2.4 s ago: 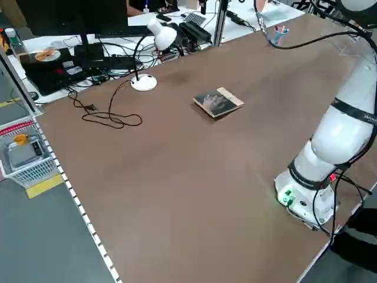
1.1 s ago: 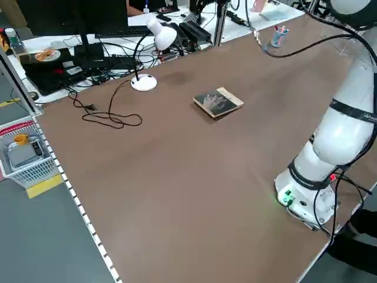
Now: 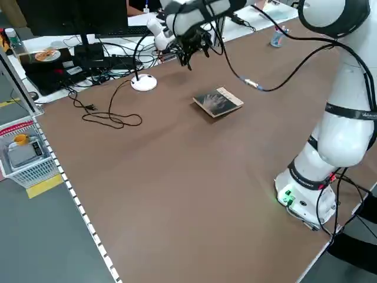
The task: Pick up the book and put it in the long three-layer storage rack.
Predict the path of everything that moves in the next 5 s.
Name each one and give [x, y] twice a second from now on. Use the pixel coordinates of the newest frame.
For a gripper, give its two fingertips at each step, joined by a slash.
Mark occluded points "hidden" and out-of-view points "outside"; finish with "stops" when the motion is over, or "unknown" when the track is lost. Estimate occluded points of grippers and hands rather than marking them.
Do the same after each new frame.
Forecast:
black two-finger gripper: [191, 70]/[208, 57] [191, 84]/[207, 70] [192, 93]/[208, 79] [194, 102]/[208, 87] [194, 106]/[208, 91] [194, 108]/[207, 93] [195, 108]/[207, 94] [197, 109]/[207, 95] stops

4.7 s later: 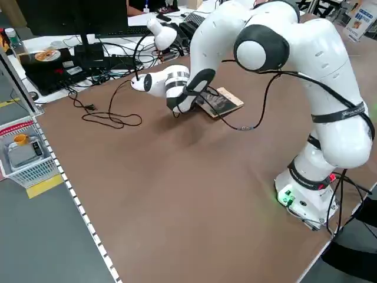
dark paperback book: [219, 103] [219, 103] [219, 103] [219, 103] [219, 103] [219, 103] [219, 103] [220, 103] [221, 104] [223, 101] [227, 89]
black two-finger gripper: [199, 110]/[208, 96] [199, 110]/[208, 96] [200, 110]/[209, 96] [200, 110]/[209, 96] [200, 110]/[208, 96] [201, 110]/[208, 97] [201, 109]/[207, 97] [203, 108]/[207, 100] [206, 107]/[207, 102] [208, 100]/[209, 97] [212, 88]/[213, 84]

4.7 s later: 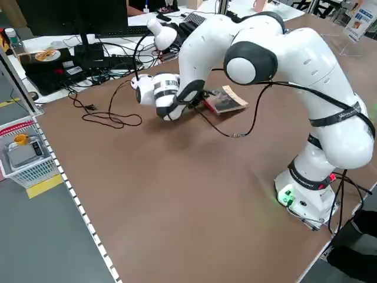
dark paperback book: [223, 100] [229, 82] [235, 64] [239, 49] hidden hidden hidden hidden hidden hidden hidden
black two-finger gripper: [209, 98]/[209, 94] [215, 81]/[215, 78] [221, 65]/[222, 61] [228, 50]/[229, 46] [239, 39]/[240, 35] [253, 30]/[254, 26] [273, 24]/[273, 21] [287, 23]/[288, 19] [299, 24]/[300, 20] [309, 25]/[309, 22] [315, 27]/[316, 24]

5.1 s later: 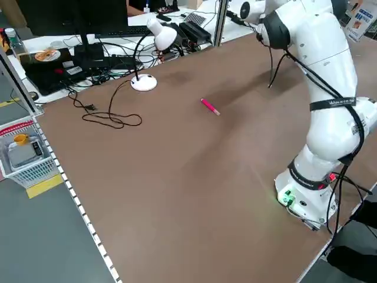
black two-finger gripper: [316, 28]/[317, 24] [318, 28]/[319, 25] [321, 29]/[321, 25] [322, 30]/[323, 26] [324, 30]/[324, 27] [325, 31]/[326, 27] [326, 32]/[327, 27] [326, 34]/[328, 24] [325, 36]/[328, 22] [323, 35]/[327, 20] [316, 32]/[320, 17]

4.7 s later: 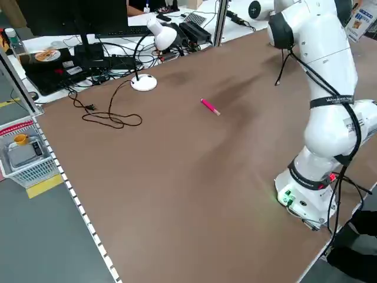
black two-finger gripper: [322, 35]/[326, 19] [311, 31]/[316, 16] [300, 27]/[307, 12] [285, 25]/[295, 11] [264, 25]/[279, 13] [247, 29]/[266, 17] [229, 32]/[253, 21] [220, 32]/[244, 25] [214, 32]/[236, 28] [209, 33]/[230, 30] [207, 33]/[227, 31]

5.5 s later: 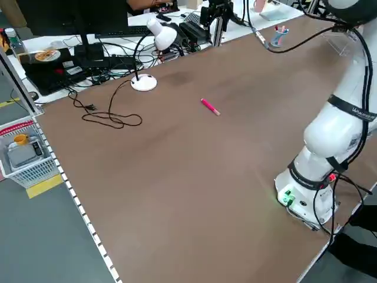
dark paperback book: [345, 21] [344, 22] [343, 23] [342, 24] [341, 24] [340, 25] [339, 26] [339, 26] [338, 28] stops
black two-finger gripper: [206, 33]/[225, 32] [203, 27]/[222, 25] [200, 22]/[220, 19] [199, 21]/[219, 19] stops

